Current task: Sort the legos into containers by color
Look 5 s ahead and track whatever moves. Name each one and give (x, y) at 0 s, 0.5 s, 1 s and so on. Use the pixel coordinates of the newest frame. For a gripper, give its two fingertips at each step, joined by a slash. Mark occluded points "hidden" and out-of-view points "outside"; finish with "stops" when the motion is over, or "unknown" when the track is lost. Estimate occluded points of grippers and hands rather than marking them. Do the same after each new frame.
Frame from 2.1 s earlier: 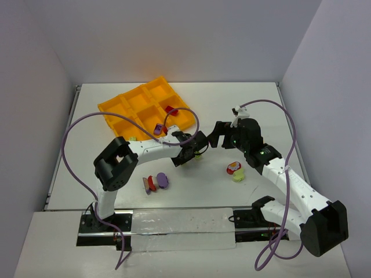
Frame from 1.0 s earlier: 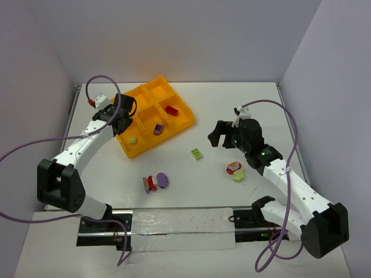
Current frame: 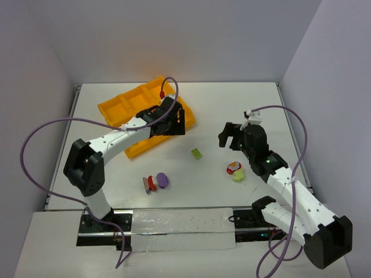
flat lime rectangular brick: (197, 153) (197, 153) (197, 153) (194, 153) hidden (135, 139) (138, 143) stops
red oval flower brick: (234, 168) (234, 168) (234, 168) (234, 168) (234, 168) (234, 168) (234, 168) (234, 168) hidden hidden (215, 163)
pale lime rounded brick: (239, 177) (239, 177) (239, 177) (239, 177) (239, 177) (239, 177) (239, 177) (239, 177) hidden hidden (207, 162)
pale lime square brick: (238, 173) (238, 173) (238, 173) (238, 173) (238, 173) (238, 173) (238, 173) (238, 173) hidden hidden (211, 163)
robot's left gripper: (166, 132)/(182, 132) (187, 151)/(205, 147) (187, 155)/(201, 151) (187, 152)/(193, 150) (134, 125)/(140, 121) (122, 137)/(134, 128) (144, 128)/(159, 122) (149, 127)/(164, 121) stops
robot's right gripper: (220, 135)/(239, 136) (225, 133)/(244, 136) (221, 135)/(240, 137) (221, 135)/(240, 137) (220, 136)/(239, 137) (219, 136)/(237, 138) (227, 151)/(244, 158) (230, 160)/(245, 171) (202, 168)/(219, 174) (196, 160)/(214, 162) (210, 151)/(228, 155)

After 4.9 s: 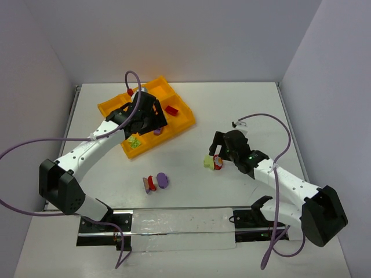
red oval flower brick: (217, 162) (209, 164) (197, 166) (197, 167) (196, 166) hidden (198, 163) (194, 160) stops
pale lime rounded brick: (207, 162) (206, 164) (196, 160) (196, 160) hidden hidden (195, 150) (192, 148) (191, 148) (192, 148) (190, 145)
pale lime square brick: (212, 163) (208, 164) (197, 163) (197, 163) hidden hidden (196, 155) (192, 153) (192, 153) (192, 153) (191, 149)
robot's left gripper: (151, 129)/(166, 123) (152, 131)/(167, 125) (151, 131)/(167, 126) (152, 131)/(167, 126) (152, 131)/(167, 126) (153, 132)/(168, 127) (168, 136)/(181, 131) (179, 144)/(190, 140) (186, 155)/(194, 152) (191, 154)/(194, 153) (191, 153)/(194, 151)
robot's right gripper: (211, 149)/(229, 152) (199, 161)/(216, 163) (187, 160)/(204, 158) (190, 166)/(208, 162) (189, 170)/(207, 165) (191, 168)/(205, 164) (192, 163)/(205, 159) (189, 163)/(201, 156) stops

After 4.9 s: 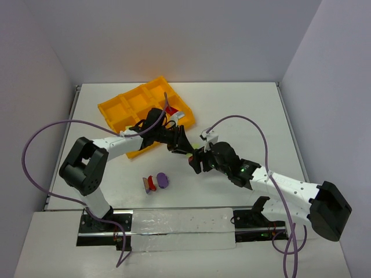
pale lime rounded brick: (192, 148) (179, 136) (173, 131) (173, 133) (173, 134) (173, 135) (173, 136) (174, 135) (174, 134) (176, 135) (178, 133)
pale lime square brick: (193, 153) (182, 134) (177, 128) (177, 130) (176, 131) (176, 132) (177, 133) (177, 132) (178, 131) (179, 131) (181, 129)
robot's left gripper: (191, 153)/(194, 152) (178, 141)/(182, 138) (174, 135)/(177, 132) (170, 135)/(174, 133) (173, 138)/(176, 137) (174, 138)/(177, 137) (174, 138)/(176, 138) (175, 137)/(176, 137) (176, 136)/(178, 136) (178, 137)/(180, 136) (180, 140)/(185, 138)
robot's right gripper: (190, 162)/(202, 156) (190, 163)/(202, 157) (191, 167)/(204, 162) (185, 150)/(199, 145) (186, 132)/(196, 131) (176, 132)/(183, 133) (172, 131)/(175, 131) (172, 128)/(174, 129) (174, 124)/(176, 127) (176, 125)/(179, 128) (178, 124)/(180, 126)

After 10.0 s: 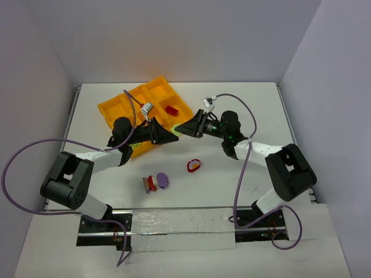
pale lime rounded brick: (176, 131) (175, 132) (175, 132) (174, 133) (167, 131) (159, 129) (143, 129) (130, 132) (123, 134) hidden hidden
pale lime square brick: (176, 127) (176, 128) (176, 128) (174, 114) (173, 112) (172, 110) (171, 109) (171, 109) hidden hidden hidden
robot's left gripper: (178, 138)/(178, 137) (178, 138)/(178, 137) (177, 138)/(178, 138) (177, 137)/(178, 136) (176, 138)/(177, 138) (168, 137)/(171, 136) (135, 131)/(140, 128) (120, 135)/(137, 126) (156, 106)/(171, 108) (167, 107)/(179, 112) (168, 107)/(180, 114)
robot's right gripper: (175, 129)/(177, 130) (173, 127)/(175, 129) (173, 127)/(175, 129) (172, 124)/(176, 126) (171, 125)/(175, 127) (188, 112)/(194, 115) (190, 113)/(200, 115) (191, 118)/(201, 121) (198, 121)/(208, 123) (207, 121)/(218, 123) (208, 125)/(218, 127)

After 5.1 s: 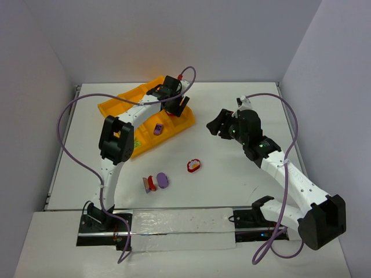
pale lime square brick: hidden (170, 110) (170, 110) hidden hidden hidden hidden hidden hidden (127, 140) (127, 140)
robot's left gripper: (168, 107)/(180, 114) (168, 105)/(179, 112) (166, 105)/(177, 111) (168, 108)/(177, 113) (171, 109)/(175, 112) (173, 99)/(178, 102) (153, 102)/(160, 102) (123, 131)/(135, 127) (130, 131)/(148, 126) (146, 172)/(161, 168) (142, 179)/(155, 175)
robot's right gripper: (208, 125)/(218, 127) (207, 125)/(218, 127) (206, 127)/(217, 129) (206, 127)/(217, 129) (206, 127)/(217, 129) (206, 127)/(217, 129) (206, 126)/(217, 128) (206, 127)/(217, 128) (207, 134)/(218, 135) (189, 158)/(200, 154) (189, 158)/(201, 155)

